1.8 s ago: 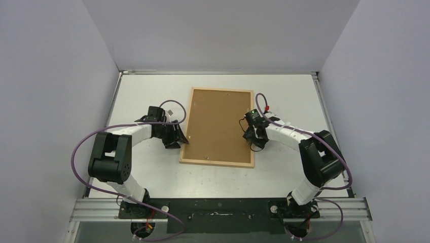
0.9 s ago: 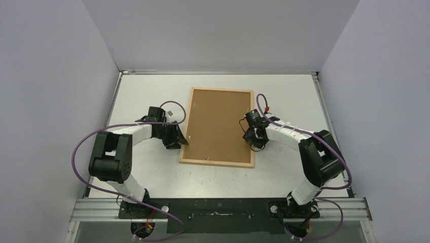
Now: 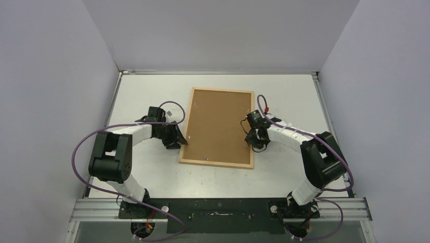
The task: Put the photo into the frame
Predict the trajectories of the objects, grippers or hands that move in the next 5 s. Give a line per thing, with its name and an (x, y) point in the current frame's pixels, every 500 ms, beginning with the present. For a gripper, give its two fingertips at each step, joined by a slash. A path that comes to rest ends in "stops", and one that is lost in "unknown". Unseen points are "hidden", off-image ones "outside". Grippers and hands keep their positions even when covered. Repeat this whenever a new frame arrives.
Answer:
robot's left gripper: (182, 147)/(187, 143) (182, 147)/(187, 143) (182, 147)/(187, 143) (182, 147)/(187, 143) (178, 135)/(185, 131) (180, 138)/(184, 136) (182, 140)/(184, 139) stops
robot's right gripper: (249, 143)/(254, 146) (249, 143)/(254, 146) (249, 143)/(254, 146) (249, 143)/(254, 146) (243, 119)/(252, 123) (205, 128)/(208, 129) (193, 135)/(195, 135) (189, 135)/(192, 136) (187, 135)/(190, 136) stops

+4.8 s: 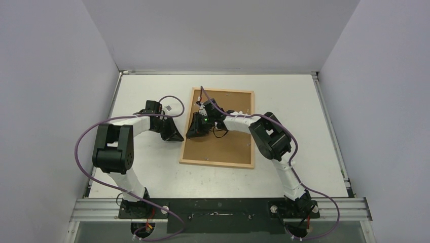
wooden picture frame: (220, 127) (221, 127) (221, 127) (221, 127) (221, 129) (221, 134) (220, 138) (221, 143) stops
robot's left gripper: (183, 140)/(184, 139) (183, 140)/(184, 139) (182, 136)/(183, 135) (180, 126)/(185, 122) (184, 122)/(190, 118) (186, 121)/(191, 118) (185, 128)/(188, 127) (184, 141)/(189, 139) (184, 128)/(188, 126) (186, 130)/(189, 128) (188, 129)/(190, 128)
robot's right gripper: (186, 136)/(188, 137) (186, 138)/(188, 138) (187, 133)/(191, 133) (230, 103)/(238, 106) (250, 112)/(261, 117) (246, 118)/(254, 123) (246, 129)/(253, 131) (249, 130)/(262, 134) (217, 114)/(224, 117) (198, 116)/(202, 119) (193, 119)/(198, 122)

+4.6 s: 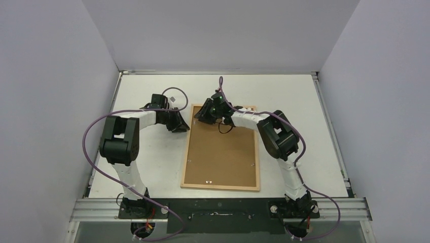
robot's left gripper: (187, 130)/(189, 128) (188, 129)/(190, 128) (188, 129)/(190, 128) (188, 129)/(190, 128) (189, 130)/(190, 129) (188, 129)/(190, 128) (186, 120)/(191, 117) (187, 118)/(193, 115) stops
robot's right gripper: (195, 117)/(199, 119) (193, 119)/(198, 122) (190, 119)/(194, 121) (189, 119)/(193, 121) (190, 121)/(194, 122) (190, 118)/(194, 120) (222, 99)/(228, 101) (225, 106)/(232, 110) (225, 110)/(231, 114) (225, 108)/(231, 112) (224, 106)/(229, 110)

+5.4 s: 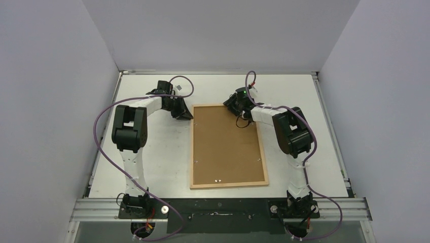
robot's right gripper: (225, 104)/(229, 108) (223, 101)/(226, 107) (227, 96)/(233, 102) (228, 90)/(240, 90) (228, 107)/(236, 100) (229, 109)/(236, 100) (228, 106)/(234, 97) (227, 105)/(233, 99) stops

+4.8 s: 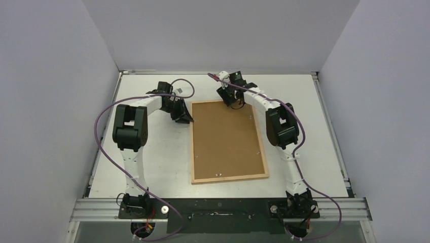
robot's right gripper: (226, 102)/(232, 97) (227, 102)/(231, 98) (225, 102)/(231, 97) (225, 98)/(234, 95) (234, 95)/(246, 92) (254, 113)/(267, 113) (252, 116)/(264, 117) (250, 115)/(261, 116) (250, 116)/(259, 116) (250, 116)/(257, 116) (251, 116)/(256, 116)

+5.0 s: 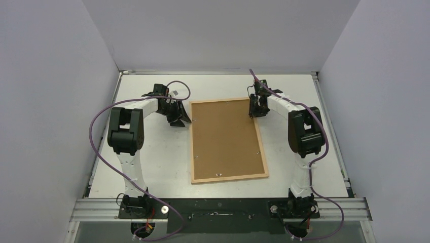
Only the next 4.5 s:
wooden picture frame: (226, 140) (224, 140) (223, 140) (222, 140) (222, 140) (222, 139) (222, 139) (221, 138) (220, 138) (211, 143)
robot's left gripper: (185, 125)/(191, 122) (185, 125)/(191, 122) (185, 125)/(191, 122) (185, 127)/(190, 123) (184, 127)/(190, 123) (184, 127)/(190, 123) (184, 127)/(190, 123) (184, 127)/(189, 123) (183, 126)/(189, 122) (161, 117)/(177, 111)
robot's right gripper: (251, 116)/(256, 116) (249, 115)/(254, 116) (247, 114)/(254, 115) (243, 117)/(253, 119) (245, 116)/(252, 118) (243, 114)/(251, 117) (244, 112)/(250, 115) (243, 112)/(249, 114) (242, 111)/(248, 113) (239, 120)/(243, 122)

